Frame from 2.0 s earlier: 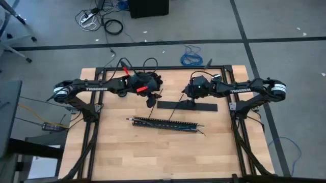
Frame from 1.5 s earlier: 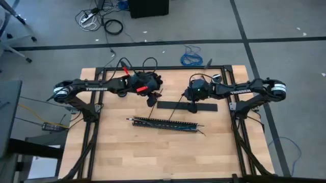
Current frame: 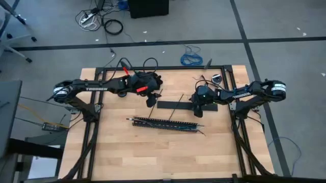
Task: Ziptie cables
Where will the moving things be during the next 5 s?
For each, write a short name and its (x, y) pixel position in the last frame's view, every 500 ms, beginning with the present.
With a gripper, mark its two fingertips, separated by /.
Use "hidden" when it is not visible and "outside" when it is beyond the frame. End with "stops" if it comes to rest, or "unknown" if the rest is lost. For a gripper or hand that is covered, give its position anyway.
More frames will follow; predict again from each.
flat black cable duct cover: (187, 106) (187, 106) (186, 102) (186, 101) (186, 101) (186, 101) (186, 101) (186, 101) (186, 102) (188, 98) (190, 94)
right gripper: (191, 109)/(189, 99) (191, 109)/(190, 100) (191, 107)/(190, 100) (189, 104)/(189, 97) (186, 105)/(187, 96) (184, 105)/(184, 96) (183, 106)/(183, 96) (183, 105)/(184, 97) (183, 105)/(184, 98) (186, 101)/(187, 94) (188, 97)/(190, 88)

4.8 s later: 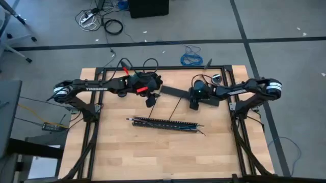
left gripper: (160, 96)/(159, 89) (159, 96)/(159, 88) (158, 96)/(158, 88) (161, 94)/(160, 87) (164, 95)/(162, 88) (166, 96)/(164, 89) (165, 95)/(163, 88) (162, 93)/(160, 84) (152, 92)/(151, 84) (145, 93)/(143, 85) (144, 93)/(141, 86)
right gripper: (187, 99)/(188, 91) (191, 94)/(192, 84) (191, 94)/(192, 84) (191, 92)/(190, 82) (190, 92)/(189, 83) (189, 92)/(188, 85) (189, 92)/(188, 85) (189, 92)/(188, 85) (189, 92)/(188, 85) (191, 93)/(190, 86) (196, 94)/(194, 86)

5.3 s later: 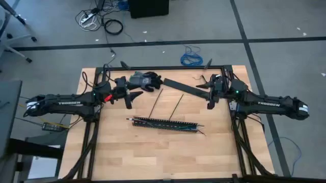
left gripper: (144, 92)/(141, 85) (143, 90)/(141, 84) (143, 91)/(141, 84) (142, 88)/(139, 80) (141, 86)/(139, 79) (139, 86)/(136, 80) (140, 91)/(138, 83) stops
right gripper: (197, 94)/(196, 86) (197, 94)/(196, 85) (197, 93)/(197, 84) (197, 91)/(197, 83) (196, 85)/(197, 80) (189, 85)/(192, 78) (188, 87)/(190, 77) (185, 91)/(187, 81) (184, 92)/(186, 83) (184, 92)/(186, 83) (184, 90)/(185, 81)

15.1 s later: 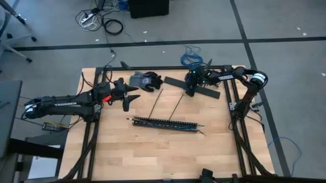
flat black cable duct cover: (192, 87) (191, 89) (190, 91) (188, 95) (185, 103) (184, 114) (183, 119) (184, 121) stops
left gripper: (141, 96)/(139, 88) (140, 96)/(138, 89) (140, 97)/(138, 90) (140, 97)/(138, 90) (140, 97)/(138, 90) (140, 97)/(138, 90) (139, 100)/(138, 93) (138, 106)/(137, 99) (137, 113)/(136, 107) (137, 118)/(137, 112) (137, 119)/(138, 113)
right gripper: (188, 90)/(190, 83) (186, 92)/(188, 85) (185, 94)/(186, 87) (182, 98)/(184, 90) (179, 106)/(181, 98) (177, 116)/(179, 109) (177, 121)/(178, 114) (177, 123)/(178, 116) stops

